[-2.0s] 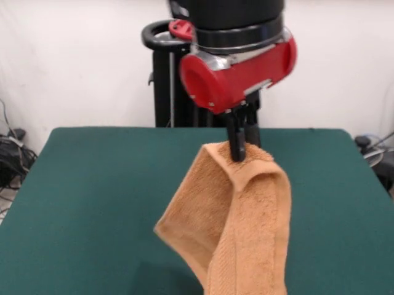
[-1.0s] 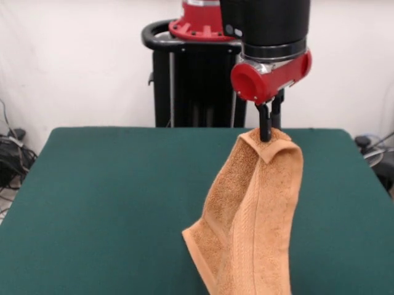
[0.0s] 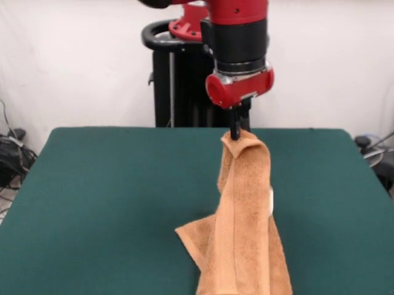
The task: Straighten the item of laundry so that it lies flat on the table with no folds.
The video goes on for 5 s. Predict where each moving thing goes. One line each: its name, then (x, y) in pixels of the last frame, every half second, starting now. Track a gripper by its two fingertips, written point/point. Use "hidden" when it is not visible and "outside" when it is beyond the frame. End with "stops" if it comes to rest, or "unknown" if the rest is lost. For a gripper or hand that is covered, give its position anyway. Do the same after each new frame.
orange towel: (240, 226) (240, 208) (247, 194) (250, 205) stops
gripper: (248, 131)/(248, 131) (258, 104)/(258, 104) (271, 92)/(271, 92) (273, 90)/(256, 93) (274, 82)/(255, 85) (283, 88)/(264, 91) (302, 120)/(281, 122) (302, 150)/(280, 152) (293, 160)/(271, 163) (263, 170)/(241, 171) (237, 185)/(215, 185)

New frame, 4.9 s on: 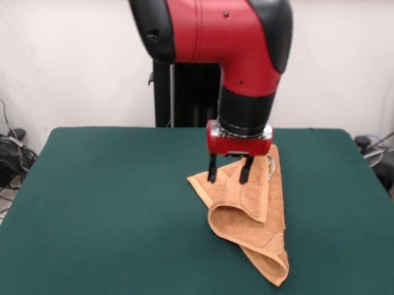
gripper: (242, 180)/(220, 180) (234, 195)/(213, 195) (236, 199)/(216, 199) (242, 197)/(221, 198) (255, 196)/(235, 197) (256, 199)/(236, 199) (261, 210)/(242, 211) (261, 209)/(242, 211) (273, 203)/(254, 204) (284, 200)/(264, 201) (284, 201)/(264, 202)

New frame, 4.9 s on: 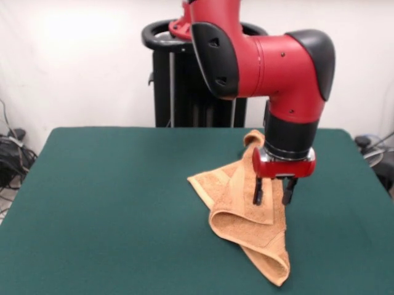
gripper: (284, 201)/(265, 202) (280, 203)/(262, 204) (279, 205)/(260, 206) (278, 206)/(259, 207) (272, 204)/(252, 205) (269, 201)/(248, 202) (269, 204)/(248, 204) (267, 207)/(246, 207) (263, 209)/(243, 209) (262, 210)/(245, 210) (254, 210)/(254, 210)

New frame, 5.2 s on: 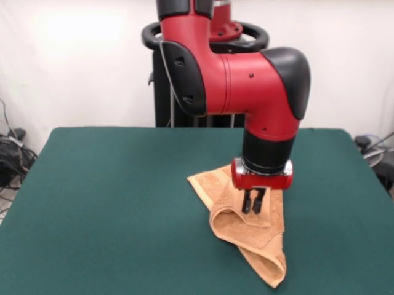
orange towel: (249, 205) (250, 205) (254, 203) (255, 202) (257, 200) (268, 201) (280, 202) (286, 203) (290, 205) stops
gripper: (254, 210)/(254, 210) (256, 209)/(256, 209) (266, 193)/(266, 193) (276, 179)/(276, 179) (287, 175)/(287, 175) (341, 158)/(341, 158) (369, 148)/(369, 148) (367, 147)/(367, 147) (369, 147)/(347, 148) (356, 153)/(334, 153) (313, 171)/(291, 169)

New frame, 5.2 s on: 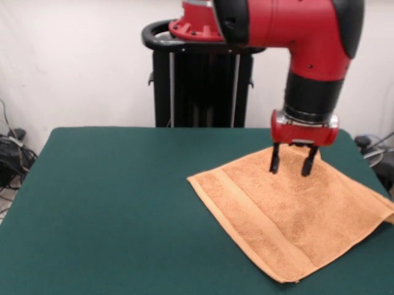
gripper: (302, 172)/(280, 171) (295, 175)/(273, 173) (271, 170)/(249, 168) (256, 136)/(235, 134) (268, 118)/(247, 116) (278, 126)/(257, 125) (277, 163)/(255, 162) (288, 190)/(265, 189) (289, 190)/(265, 189) (247, 179)/(222, 176) (211, 173)/(188, 171)

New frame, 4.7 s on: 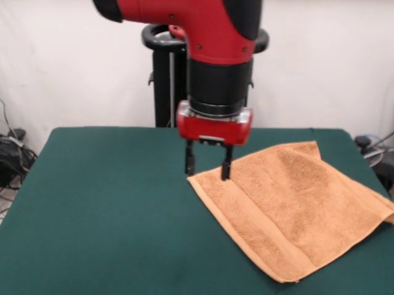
gripper: (223, 176)/(199, 174) (216, 171)/(193, 169) (241, 161)/(220, 161) (238, 162)/(217, 162) (223, 166)/(203, 167) (224, 176)/(206, 177) (230, 180)/(212, 182) (231, 179)/(214, 181) (230, 181)/(213, 183) (228, 182)/(217, 183) (223, 183)/(223, 183)

